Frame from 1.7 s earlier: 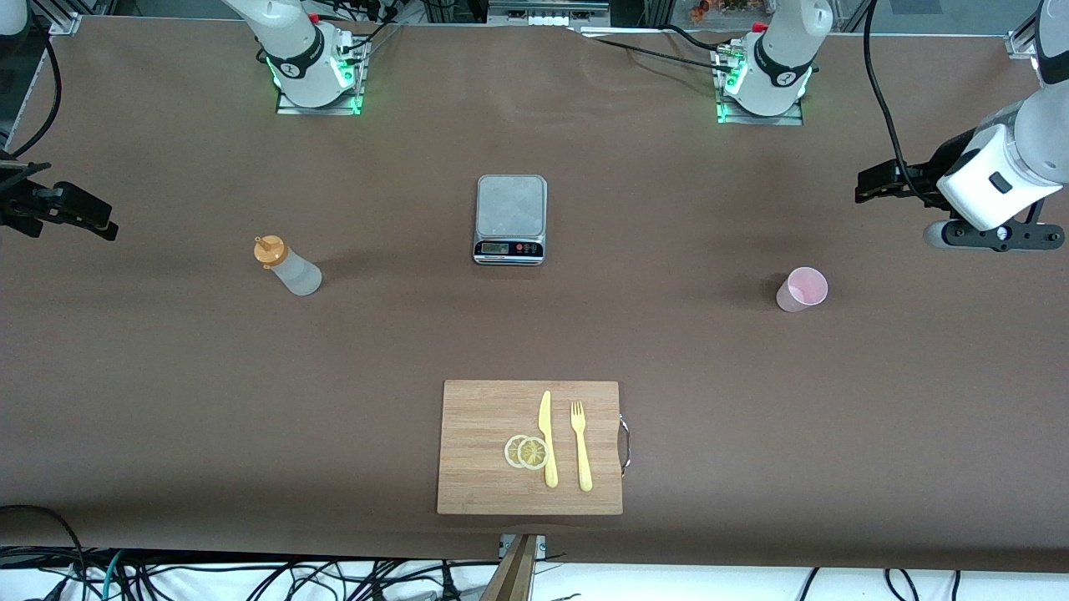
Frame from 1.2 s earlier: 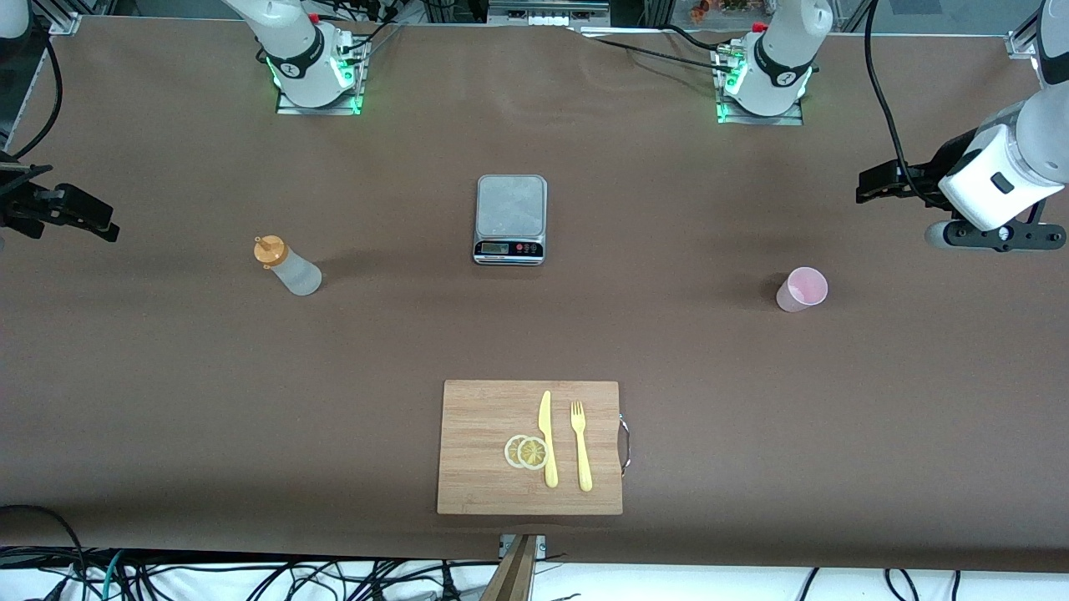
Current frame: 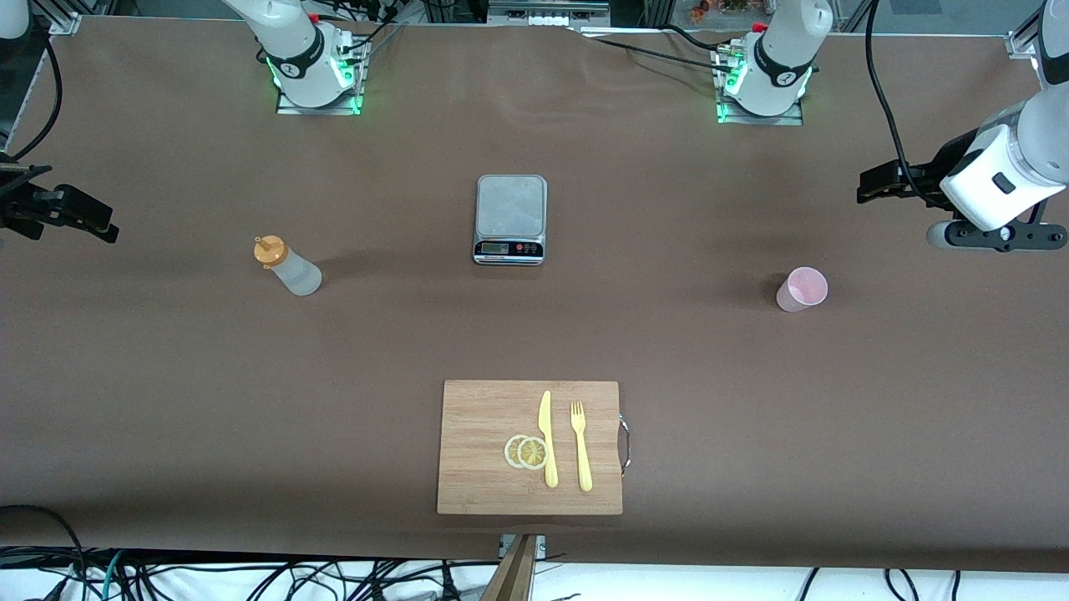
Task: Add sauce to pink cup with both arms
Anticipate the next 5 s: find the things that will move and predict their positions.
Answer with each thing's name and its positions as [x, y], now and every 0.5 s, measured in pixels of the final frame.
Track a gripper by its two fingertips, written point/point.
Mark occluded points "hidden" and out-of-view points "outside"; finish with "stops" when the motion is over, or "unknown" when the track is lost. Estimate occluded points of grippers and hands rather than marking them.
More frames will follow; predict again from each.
pink cup: [802, 289] [802, 289] [802, 289] [802, 289] [802, 289] [802, 289] [802, 289] [802, 289] [801, 293] [728, 281] [623, 249]
robot's left gripper: [861, 196]/[924, 199] [859, 198]/[922, 201] [879, 239]/[938, 243] [854, 278]/[905, 281] [828, 293]/[875, 296] [812, 297]/[856, 300] [805, 292]/[847, 294] [809, 293]/[835, 295] [820, 295]/[821, 295] [759, 294]/[761, 294] [629, 243]/[631, 243]

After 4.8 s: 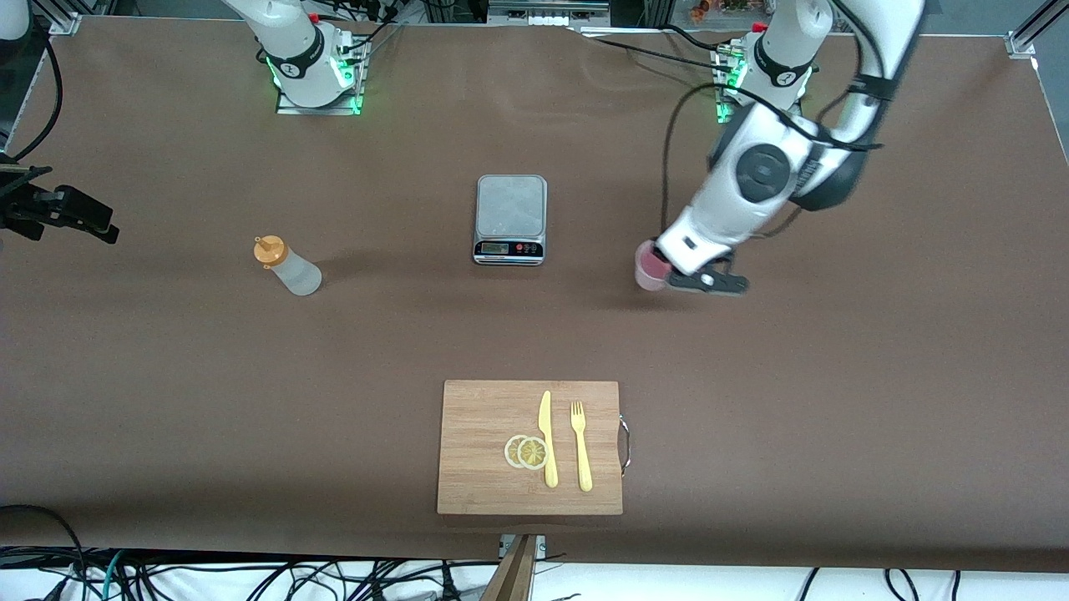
pink cup: [656, 265] [557, 218] [531, 210] [509, 204] stops
robot's left gripper: [673, 264]/[674, 265] [570, 214]/[572, 214] [531, 203]/[533, 203] [522, 199]/[525, 199] [504, 198]/[533, 200] [547, 201]/[601, 202] [704, 231]/[764, 233] [827, 233]/[888, 234] [881, 219]/[942, 221] [887, 204]/[951, 209] [886, 207]/[949, 212]
robot's right gripper: [42, 234]/[111, 237] [42, 234]/[111, 237] [42, 234]/[111, 237] [43, 234]/[112, 237] [62, 246]/[129, 247] [128, 284]/[178, 256] [164, 307]/[185, 263] [203, 304]/[205, 256] [250, 289]/[246, 245] [279, 284]/[274, 243] [309, 291]/[303, 250]

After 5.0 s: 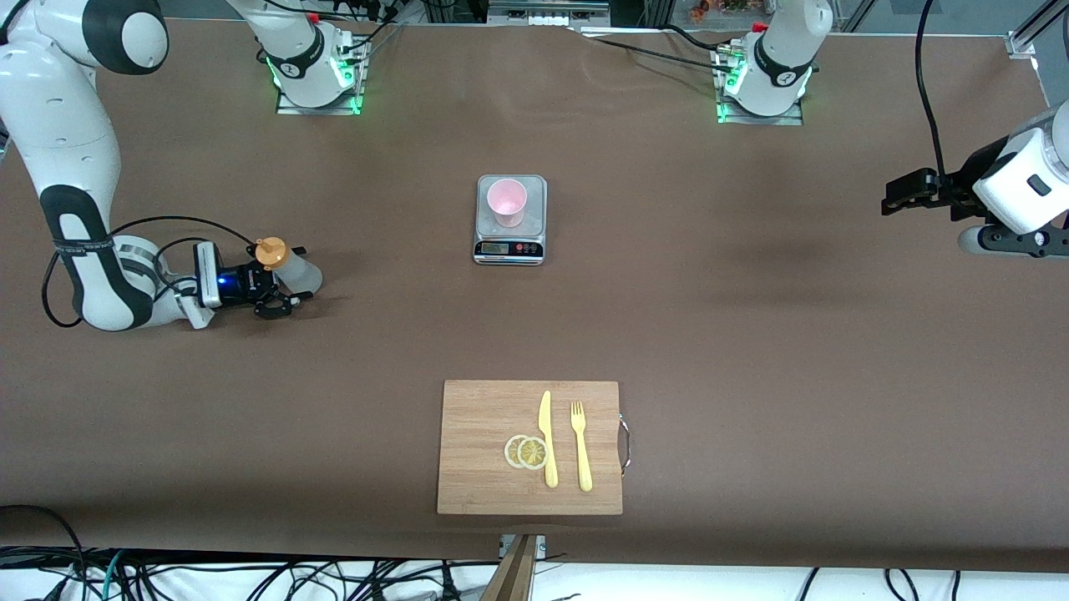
sauce bottle with orange cap: [289, 267] [305, 269] [322, 272] [340, 273] [386, 250] [430, 224] [438, 211] [434, 203] [435, 199] [430, 218] [385, 247]
robot's right gripper: [311, 291]/[305, 250] [320, 288]/[314, 256] [331, 291]/[326, 271] [357, 280]/[352, 264] [388, 254]/[383, 239] [409, 233]/[407, 217] [416, 219]/[415, 203] [418, 213]/[417, 197] [420, 209]/[419, 193] [409, 229]/[407, 212] [387, 261]/[382, 245]

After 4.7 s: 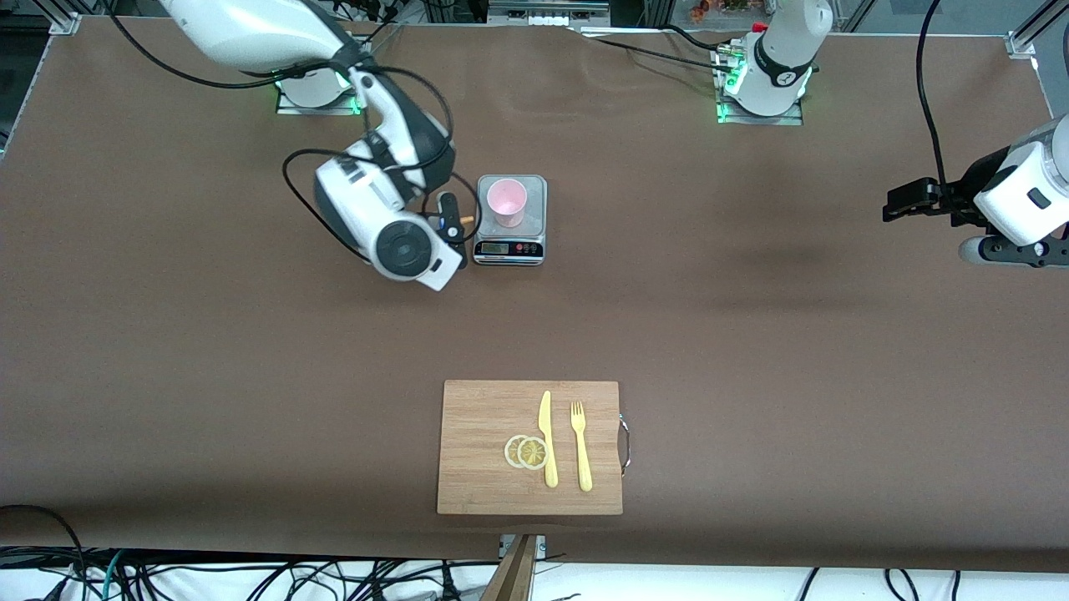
sauce bottle with orange cap: [428, 225] [361, 260] [294, 269] stops
robot's right gripper: [401, 242]/[398, 226] [367, 270]/[361, 255] [321, 277]/[316, 263] [311, 276]/[306, 261] [308, 283]/[298, 253] [280, 287]/[265, 245] [204, 287]/[195, 238] [173, 280]/[195, 232] [148, 261]/[200, 244] [107, 233]/[168, 241] [62, 204]/[126, 215]

